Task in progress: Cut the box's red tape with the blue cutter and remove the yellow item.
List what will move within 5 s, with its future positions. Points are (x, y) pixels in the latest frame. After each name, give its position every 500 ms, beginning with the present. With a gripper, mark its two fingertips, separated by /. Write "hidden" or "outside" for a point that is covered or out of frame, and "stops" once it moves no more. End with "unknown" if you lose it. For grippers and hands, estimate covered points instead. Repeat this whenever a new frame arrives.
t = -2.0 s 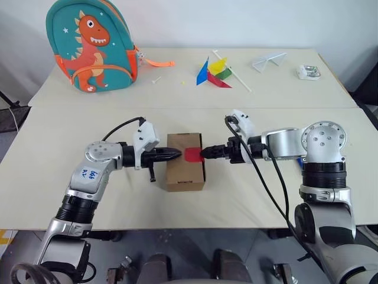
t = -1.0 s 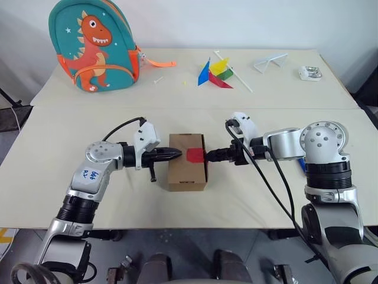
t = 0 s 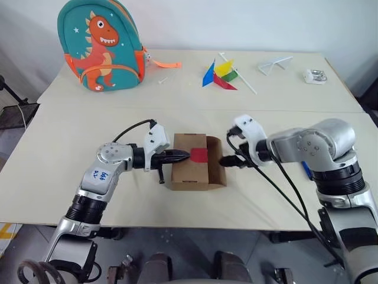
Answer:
brown cardboard box with red tape: (198, 162) (196, 162) (194, 162) (194, 162) (192, 163) (190, 163) (196, 162) (215, 150) stops
left gripper: (190, 154)/(190, 156) (189, 154)/(188, 156) (186, 155)/(185, 157) (186, 155)/(185, 157) (184, 155)/(183, 157) (184, 155)/(183, 157) (184, 154)/(183, 156) (191, 151)/(190, 153) (193, 162)/(193, 163) (192, 160)/(191, 161) (180, 144)/(180, 146)
right gripper: (219, 161)/(220, 163) (223, 156)/(224, 157) (220, 156)/(229, 163) (205, 157)/(217, 166) (206, 164)/(210, 166) (203, 166)/(204, 167) (210, 165)/(212, 166) (228, 149)/(230, 150) (226, 146)/(228, 148) stops

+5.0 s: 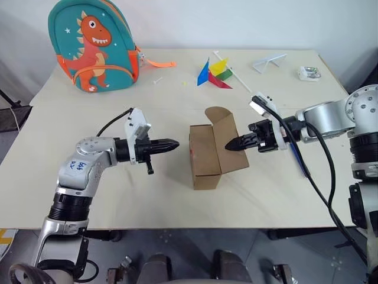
left gripper: (180, 143)/(179, 145) (205, 148)/(204, 150) (200, 154)/(199, 156) (182, 160)/(182, 162) (181, 146)/(181, 148) (188, 148)/(187, 150) (195, 149)/(194, 151) (192, 150)/(192, 152) (186, 150)/(185, 152) (179, 151)/(178, 152) (174, 154)/(174, 156)
right gripper: (224, 147)/(226, 149) (223, 146)/(225, 148) (227, 146)/(229, 148) (233, 147)/(235, 148) (232, 147)/(234, 149) (235, 150)/(237, 151) (238, 152)/(240, 154) (239, 153)/(241, 154) (235, 149)/(237, 150) (232, 145)/(233, 146) (234, 149)/(236, 150)

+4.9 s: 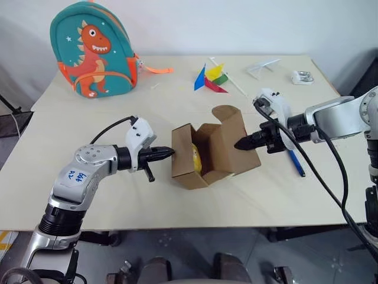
brown cardboard box with red tape: (213, 149) (211, 158) (213, 160) (219, 157) (222, 155) (223, 154) (223, 154) (224, 154) (224, 155) (214, 163) (220, 164)
yellow plush toy: (193, 161) (187, 169) (190, 172) (193, 171) (193, 171) (193, 171) (193, 171) (194, 171) (196, 159) (199, 111) (122, 149)
left gripper: (175, 151)/(174, 153) (172, 164)/(172, 166) (173, 164)/(173, 166) (163, 160)/(164, 164) (135, 158)/(139, 166) (112, 154)/(118, 177) (172, 147)/(175, 175) (199, 156)/(198, 176) (202, 154)/(202, 159) (198, 102)/(197, 105) (120, 139)/(125, 143)
right gripper: (234, 146)/(236, 147) (236, 155)/(238, 156) (238, 159)/(240, 160) (245, 144)/(245, 150) (267, 112)/(260, 129) (264, 144)/(260, 180) (268, 150)/(268, 191) (264, 149)/(263, 188) (267, 151)/(264, 187) (276, 133)/(270, 166) (248, 146)/(246, 184)

